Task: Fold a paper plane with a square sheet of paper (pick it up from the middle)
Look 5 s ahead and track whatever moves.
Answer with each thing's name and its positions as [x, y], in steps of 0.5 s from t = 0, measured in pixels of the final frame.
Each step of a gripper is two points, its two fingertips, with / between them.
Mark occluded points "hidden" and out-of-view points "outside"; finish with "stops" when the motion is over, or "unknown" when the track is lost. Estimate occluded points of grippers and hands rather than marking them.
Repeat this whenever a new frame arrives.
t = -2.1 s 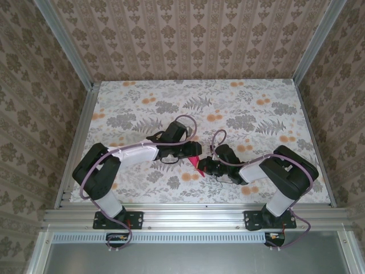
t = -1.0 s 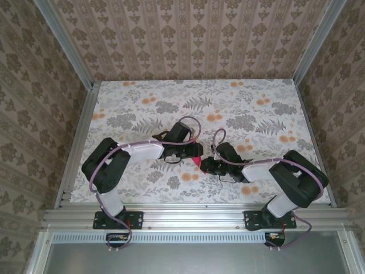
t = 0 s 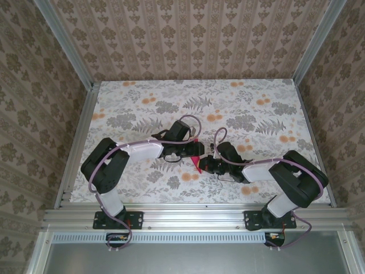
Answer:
robot's right gripper: [198, 163]/[198, 163] [199, 166]/[199, 166] [200, 162]/[206, 162] [196, 162]/[205, 161] [197, 162]/[203, 162] [199, 163]/[202, 163] [199, 163]/[202, 163] [199, 163]/[202, 163] [200, 160]/[203, 160] [196, 165]/[197, 166] [198, 162]/[198, 162]

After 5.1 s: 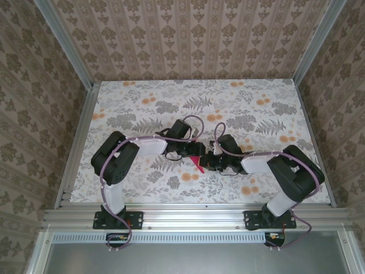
robot's right gripper: [198, 163]/[199, 163] [198, 166]/[199, 166] [202, 170]/[203, 170] [201, 164]/[202, 164] [201, 169]/[202, 169] [204, 172]/[205, 172] [207, 172]/[208, 173] [199, 167]/[200, 167] [204, 174]/[205, 174] [205, 175]/[206, 175] [199, 167]/[201, 168]

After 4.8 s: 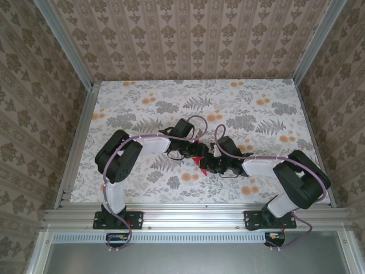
robot's left gripper: [201, 155]/[210, 154] [200, 150]/[209, 149] [189, 150]/[198, 148] [194, 152]/[202, 150] [193, 151]/[201, 149] [189, 146]/[197, 144] [183, 140]/[191, 137] [182, 137]/[190, 135] [194, 153]/[202, 152] [198, 154]/[207, 153] [199, 154]/[207, 152]

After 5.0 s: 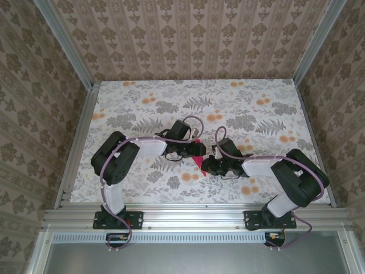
robot's left gripper: [199, 154]/[207, 152] [199, 154]/[207, 153] [198, 153]/[207, 152] [190, 152]/[202, 151] [189, 157]/[195, 156] [185, 160]/[185, 160] stops
robot's right gripper: [200, 168]/[202, 168] [202, 172]/[203, 173] [210, 174]/[213, 175] [220, 165]/[228, 167] [218, 166]/[226, 169] [206, 160]/[214, 163] [192, 156]/[201, 157] [190, 157]/[201, 158] [189, 160]/[199, 160] [188, 162]/[195, 161] [189, 163]/[193, 162]

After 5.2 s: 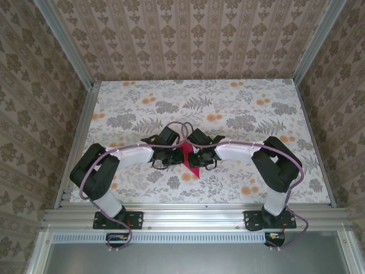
red folded paper plane: [190, 156] [199, 152] [202, 153] [203, 154] [202, 153] stops
robot's left gripper: [184, 159]/[185, 159] [180, 154]/[187, 152] [168, 157]/[175, 155] [167, 157]/[174, 155] [164, 156]/[172, 154] [160, 154]/[168, 152] [155, 153]/[165, 151] [129, 147]/[149, 144] [95, 150]/[115, 141] [101, 139]/[121, 134] [109, 131]/[128, 129]
robot's right gripper: [191, 164]/[194, 163] [201, 159]/[202, 159] [205, 161]/[208, 160] [205, 161]/[207, 161] [204, 158]/[205, 158] [200, 158]/[202, 158] [198, 154]/[208, 152] [232, 128]/[256, 128] [251, 138]/[272, 140] [247, 127]/[267, 127] [248, 126]/[268, 127]

